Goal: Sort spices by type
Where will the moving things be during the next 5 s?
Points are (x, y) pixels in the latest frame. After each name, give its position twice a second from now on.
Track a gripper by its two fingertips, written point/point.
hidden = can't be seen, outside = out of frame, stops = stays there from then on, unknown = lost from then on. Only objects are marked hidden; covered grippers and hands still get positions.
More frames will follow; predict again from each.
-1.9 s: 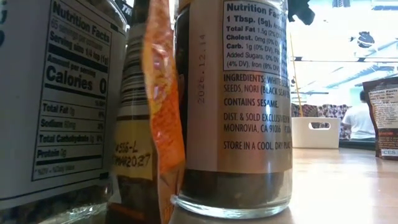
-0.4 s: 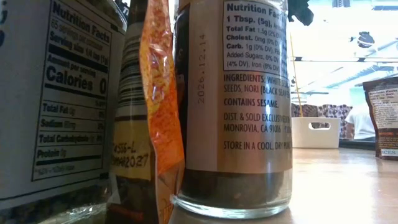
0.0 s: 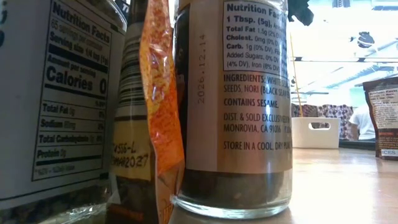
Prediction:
robot's left gripper: (209, 98)/(213, 99) (202, 93)/(203, 92) (202, 100)/(202, 100) (199, 108)/(199, 108) (199, 102)/(199, 102) (192, 73)/(193, 73) (166, 59)/(166, 59) (155, 49)/(155, 49) (155, 48)/(155, 47) (161, 33)/(161, 33) outside
robot's right gripper: (258, 30)/(258, 30) (258, 30)/(258, 30) (258, 30)/(258, 30) (258, 28)/(258, 28) (258, 28)/(258, 28) (250, 50)/(250, 50) (246, 106)/(246, 106) (241, 127)/(241, 127) (236, 120)/(236, 120) (234, 65)/(234, 65) (250, 1)/(250, 1)

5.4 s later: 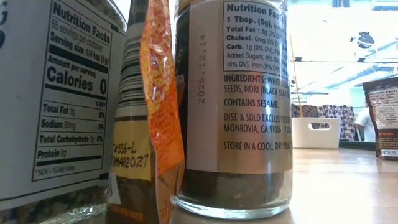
white-labelled bagel seasoning jar: (45, 93) (45, 93) (45, 93) (45, 93) (45, 93) (45, 93) (51, 76) hidden hidden hidden hidden
robot's left gripper: outside outside outside outside (142, 15)/outside (148, 9)/outside (133, 1)/outside outside (178, 7)/outside (182, 44)/(183, 40) (195, 63)/(195, 59)
robot's right gripper: outside outside outside outside outside outside outside outside (229, 1)/(229, 1) (221, 42)/(221, 42) (225, 55)/(225, 55)

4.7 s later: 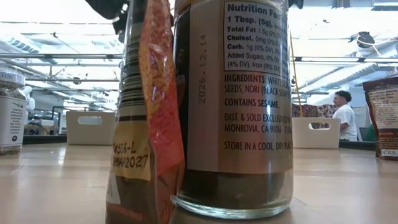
robot's left gripper: (189, 56)/(189, 51) (198, 66)/(199, 63) (197, 85)/(198, 82) (193, 99)/(193, 98) (194, 105)/(194, 105) (196, 103)/(194, 105) (192, 106)/(191, 109) (192, 106)/(190, 110) (193, 104)/(190, 110) (193, 81)/(192, 86) (184, 76)/(187, 75)
robot's right gripper: (223, 51)/(223, 51) (226, 57)/(226, 57) (228, 60)/(228, 60) (227, 59)/(227, 59) (227, 58)/(227, 58) (227, 59)/(227, 59) (228, 60)/(228, 60) (228, 60)/(228, 60) (228, 59)/(228, 59) (227, 59)/(227, 59) (222, 52)/(222, 52)

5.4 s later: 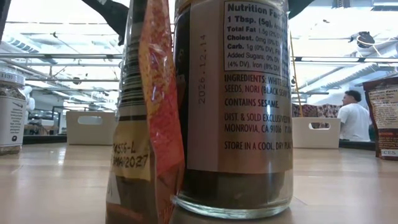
robot's left gripper: (166, 98)/(169, 99) (166, 118)/(167, 120) (176, 116)/(176, 118) (182, 113)/(182, 115) (182, 91)/(183, 91) (200, 65)/(198, 59) (229, 25)/(231, 13) (230, 6)/outside outside outside outside
robot's right gripper: (216, 81)/(216, 81) (213, 80)/(213, 80) (214, 80)/(214, 80) (215, 81)/(215, 81) (215, 74)/(215, 74) (260, 28)/(260, 28) outside outside outside outside outside

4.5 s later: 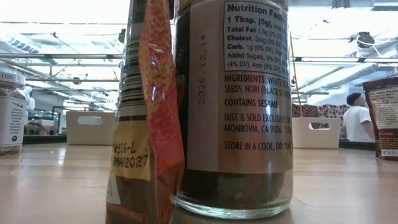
robot's left gripper: outside outside outside outside outside outside (382, 16)/outside (383, 32)/outside (394, 51)/outside outside outside

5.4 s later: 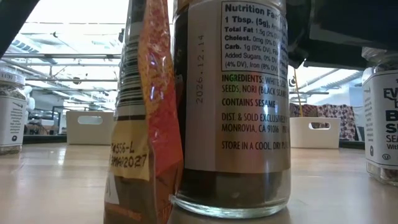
orange and brown spice pouch: (145, 112) (145, 112) (145, 112) (145, 112) (145, 112) (145, 112) (145, 112) (145, 112) (147, 112) (151, 112) (154, 112)
robot's left gripper: outside outside (239, 18)/(243, 11) (216, 65)/(219, 60) (218, 84)/(220, 81) (213, 94)/(216, 91) (211, 98)/(213, 97) (211, 98)/(213, 97) (210, 106)/(212, 105) stops
robot's right gripper: outside outside outside (315, 19)/(315, 19) (299, 31)/(299, 31) (299, 33)/(299, 33) (298, 32)/(298, 32) (297, 30)/(297, 30) (295, 29)/(295, 29) stops

